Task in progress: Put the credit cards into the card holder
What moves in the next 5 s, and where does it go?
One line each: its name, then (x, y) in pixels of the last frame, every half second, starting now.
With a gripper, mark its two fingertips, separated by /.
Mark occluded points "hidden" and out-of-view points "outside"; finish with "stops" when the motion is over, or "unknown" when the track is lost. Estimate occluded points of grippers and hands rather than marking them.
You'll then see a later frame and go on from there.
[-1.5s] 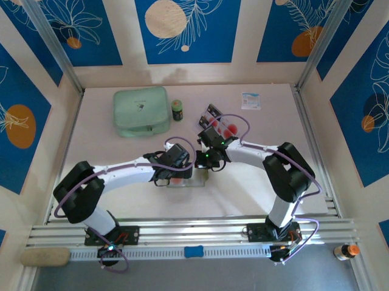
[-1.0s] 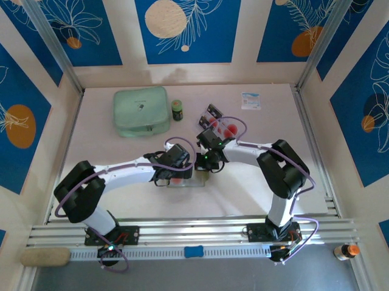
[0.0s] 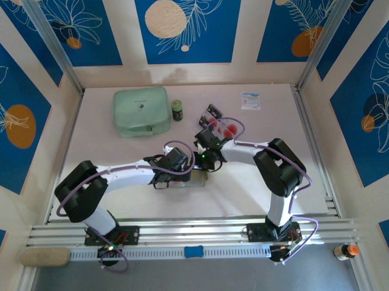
robot's left gripper: (164, 171)/(185, 173) (166, 171)/(186, 173) (166, 172)/(186, 173) (164, 173)/(185, 174) (163, 173)/(183, 173) (161, 171)/(182, 171) (150, 164)/(172, 163) (146, 164)/(168, 163) (145, 166)/(167, 164) (150, 167)/(172, 166) (152, 168)/(173, 167)
robot's right gripper: (192, 168)/(192, 168) (191, 168)/(191, 168) (191, 168)/(191, 168) (193, 164)/(195, 165) (191, 165)/(196, 167) (187, 167)/(192, 168) (175, 164)/(183, 166) (169, 168)/(178, 170) (170, 163)/(178, 166) (189, 128)/(197, 131) (199, 117)/(205, 117)

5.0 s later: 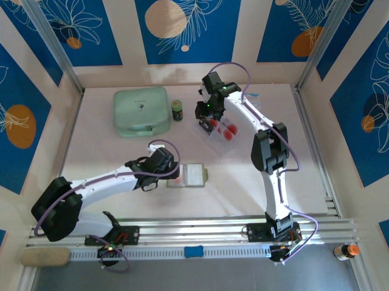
black credit card: (206, 126) (206, 126) (206, 126) (206, 126) (206, 126) (205, 125) (203, 123) hidden (201, 153) (192, 163) (190, 166)
robot's right gripper: (199, 117)/(205, 117) (203, 121)/(207, 118) (206, 123)/(209, 121) (205, 123)/(210, 120) (205, 123)/(211, 120) (205, 123)/(207, 122) (205, 122)/(205, 122) (201, 110)/(201, 110) (205, 142)/(205, 142) (197, 165)/(197, 165) (194, 165)/(194, 165)

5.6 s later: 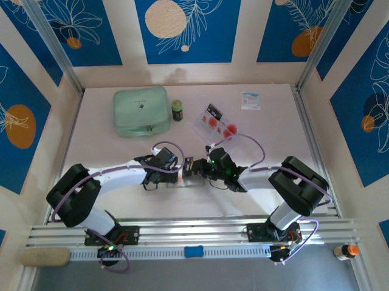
black credit card: (188, 167) (187, 169) (188, 170) (188, 170) (188, 170) (188, 171) (187, 172) (187, 173) stops
robot's right gripper: (192, 165)/(192, 165) (192, 167)/(192, 167) (194, 169)/(194, 169) (194, 169)/(194, 169) (193, 168)/(193, 168) (193, 169)/(193, 169) (193, 171)/(193, 171) (192, 172)/(192, 172) stops

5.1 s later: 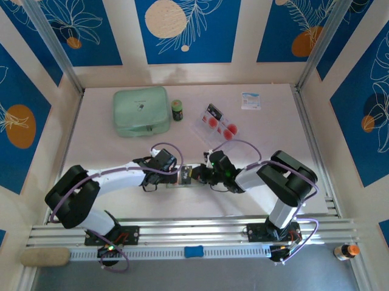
black credit card: (185, 175) (181, 175) (181, 175) (181, 175) (178, 175) (176, 175) stops
robot's left gripper: (150, 175)/(171, 175) (149, 175)/(170, 175) (147, 170)/(168, 170) (139, 176)/(161, 174) (140, 177)/(162, 176) (140, 177)/(162, 176) (140, 177)/(162, 176) (141, 177)/(162, 176) (140, 176)/(162, 174) (142, 167)/(163, 164) (151, 165)/(170, 162)
robot's right gripper: (191, 174)/(191, 174) (186, 173)/(187, 174) (189, 169)/(194, 170) (187, 169)/(187, 170) (182, 172)/(182, 172) (180, 171)/(180, 171) (185, 174)/(185, 174) (182, 176)/(182, 176) (183, 174)/(183, 174) (191, 172)/(191, 172) (196, 173)/(196, 173)

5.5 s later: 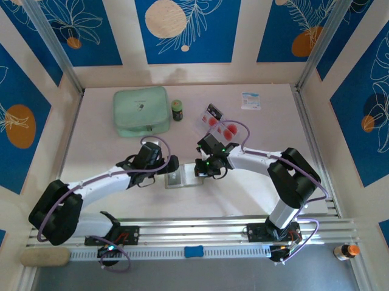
robot's left gripper: (155, 166)/(174, 162) (151, 171)/(170, 166) (149, 172)/(169, 167) (148, 172)/(168, 167) (150, 171)/(169, 166) (154, 169)/(173, 164) (159, 167)/(178, 164) (161, 172)/(181, 171) stops
robot's right gripper: (198, 174)/(198, 174) (188, 173)/(188, 173) (182, 176)/(182, 176) (180, 177)/(180, 177) (188, 167)/(188, 167) (197, 164)/(197, 164) (198, 166)/(198, 166) (198, 167)/(198, 167) (193, 168)/(193, 168) stops

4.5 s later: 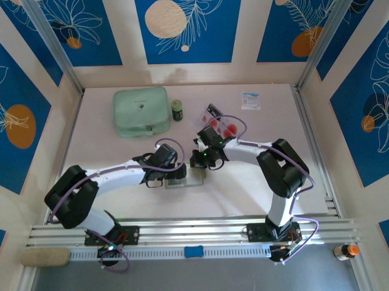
robot's left gripper: (161, 172)/(182, 171) (161, 172)/(182, 171) (162, 171)/(182, 171) (162, 174)/(182, 173) (161, 174)/(181, 173) (161, 174)/(181, 173) (159, 171)/(180, 171) (151, 167)/(172, 166) (145, 171)/(166, 169) (148, 170)/(169, 168) (151, 174)/(172, 173)
robot's right gripper: (193, 165)/(193, 165) (193, 166)/(193, 166) (189, 168)/(189, 168) (187, 168)/(187, 168) (188, 165)/(194, 167) (186, 166)/(192, 168) (184, 165)/(190, 167) (173, 161)/(180, 163) (165, 167)/(172, 168) (167, 161)/(174, 163) (178, 149)/(184, 152)

